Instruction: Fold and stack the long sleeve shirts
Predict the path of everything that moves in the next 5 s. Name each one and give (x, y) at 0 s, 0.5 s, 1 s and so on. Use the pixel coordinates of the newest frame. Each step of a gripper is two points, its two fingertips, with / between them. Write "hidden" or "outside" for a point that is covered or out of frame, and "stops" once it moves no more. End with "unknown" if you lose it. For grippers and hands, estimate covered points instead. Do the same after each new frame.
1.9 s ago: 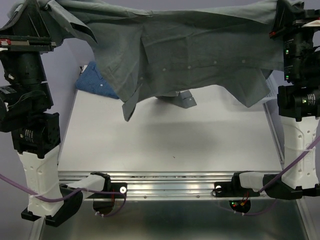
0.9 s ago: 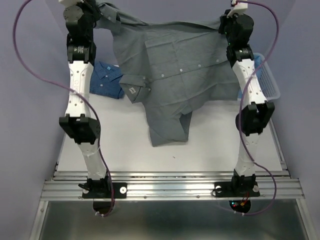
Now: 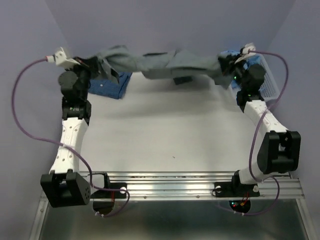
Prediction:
grey long sleeve shirt: (160, 65) (168, 91) (173, 105) (178, 119) (178, 119) (178, 119) (176, 118) (173, 117) (172, 117) (170, 118) (169, 115)
robot's left gripper: (95, 57)/(95, 57) (100, 107)/(100, 107) (103, 123)/(103, 123) (96, 141)/(106, 125) (131, 81)/(145, 74) (158, 85)/(171, 84) (161, 88)/(174, 88) (140, 86)/(152, 83) (123, 94)/(136, 88) (122, 96)/(135, 91) (136, 100)/(150, 97)
robot's right gripper: (220, 55)/(220, 55) (211, 98)/(211, 98) (220, 115)/(221, 116) (219, 132)/(231, 144) (206, 105)/(220, 112) (197, 107)/(212, 111) (199, 108)/(213, 112) (200, 108)/(215, 112) (198, 107)/(213, 110) (200, 102)/(215, 105) (202, 117)/(217, 120)

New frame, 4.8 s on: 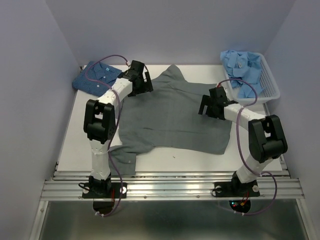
grey long sleeve shirt: (169, 118) (169, 111) (169, 105) (169, 104) (170, 104) (173, 99) (175, 97) (176, 96) (176, 95) (174, 97) (174, 97)
robot's left gripper: (135, 95)/(150, 91) (137, 96)/(151, 94) (137, 88)/(150, 86) (126, 81)/(142, 76) (116, 121)/(131, 113) (123, 140)/(137, 133) (119, 153)/(134, 144) (120, 153)/(134, 146) (130, 138)/(130, 138) (137, 135)/(137, 135) (139, 140)/(139, 140)
robot's right gripper: (202, 112)/(217, 116) (203, 104)/(217, 108) (202, 94)/(216, 96) (171, 97)/(184, 91) (143, 134)/(151, 127) (146, 108)/(159, 105) (155, 104)/(168, 101) (196, 90)/(211, 94) (215, 109)/(230, 116) (220, 119)/(234, 127) (219, 117)/(232, 126)

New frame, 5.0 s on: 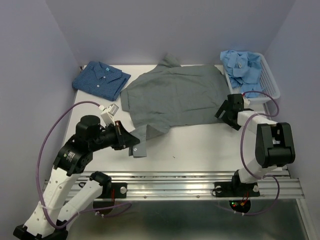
grey long sleeve shirt: (174, 97) (174, 97) (174, 99) (176, 107) (177, 110) (176, 106) (176, 103) stops
robot's left gripper: (139, 140)/(139, 140) (139, 140)/(139, 140) (137, 141)/(137, 141) (130, 144)/(130, 144) (143, 108)/(143, 108) (159, 69)/(159, 69) (166, 55)/(166, 55) (161, 56)/(161, 56) (165, 67)/(165, 67) (163, 74)/(165, 74) (166, 83)/(166, 83)
robot's right gripper: (219, 117)/(232, 126) (220, 118)/(234, 126) (227, 124)/(227, 124) (229, 137)/(229, 137) (228, 140)/(228, 140) (227, 125)/(227, 125) (224, 114)/(224, 114) (225, 112)/(226, 112) (218, 111)/(229, 117) (214, 101)/(229, 107) (203, 104)/(215, 110)

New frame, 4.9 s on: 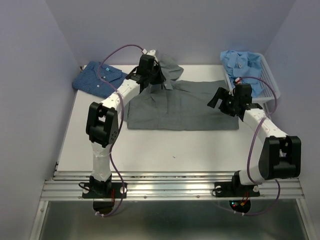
robot's left gripper: (165, 79)/(165, 79) (183, 105)/(184, 105) (198, 95)/(198, 95) (200, 104)/(214, 100) (169, 84)/(185, 80) (123, 123)/(136, 114) (127, 123)/(133, 119) (127, 122)/(132, 119) (123, 122)/(128, 118) stops
robot's right gripper: (207, 104)/(220, 110) (196, 103)/(207, 108) (214, 96)/(227, 104) (218, 99)/(232, 108) (210, 102)/(224, 110) (202, 109)/(215, 115) (201, 107)/(214, 113) (205, 110)/(205, 110) (216, 102)/(216, 102) (226, 99)/(226, 99) (231, 100)/(231, 100)

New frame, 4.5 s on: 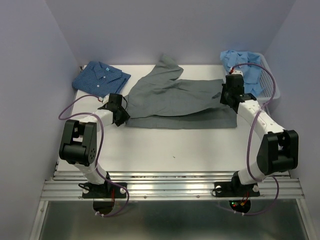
grey long sleeve shirt: (176, 100) (176, 100) (176, 100) (176, 100) (176, 101) (175, 107) (175, 112) (175, 121) stops
robot's left gripper: (122, 122)/(127, 118) (123, 122)/(128, 118) (123, 122)/(128, 118) (120, 123)/(129, 117) (134, 110)/(147, 103) (142, 117)/(155, 111) (139, 119)/(151, 113) (131, 145)/(144, 137) (127, 97)/(142, 91) (133, 90)/(147, 92) (139, 84)/(152, 86)
robot's right gripper: (226, 99)/(226, 99) (231, 99)/(231, 99) (231, 112)/(231, 112) (225, 116)/(236, 118) (204, 96)/(219, 99) (200, 105)/(213, 109) (202, 110)/(216, 114) (205, 125)/(218, 132) (211, 107)/(226, 112) (215, 94)/(231, 98) (215, 97)/(231, 101)

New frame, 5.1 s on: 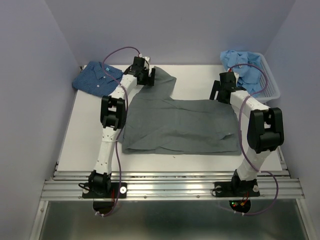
grey long sleeve shirt: (175, 122) (175, 122) (175, 122) (166, 109) (165, 106) (165, 106) (165, 108) (166, 112) (167, 116) (168, 118) (170, 119)
robot's left gripper: (140, 83)/(153, 84) (148, 72)/(160, 72) (157, 75)/(157, 75) (140, 52)/(140, 52) (142, 59)/(142, 59) (143, 59)/(143, 59) (144, 65)/(144, 65) (140, 71)/(140, 71) (134, 89)/(134, 89) (134, 99)/(134, 99) (136, 103)/(136, 103)
robot's right gripper: (215, 98)/(231, 102) (216, 98)/(231, 102) (216, 98)/(231, 102) (213, 88)/(228, 92) (206, 78)/(219, 83) (206, 82)/(215, 85) (211, 84)/(211, 84) (211, 87)/(211, 87) (213, 93)/(213, 93) (214, 103)/(214, 103) (217, 100)/(218, 100)

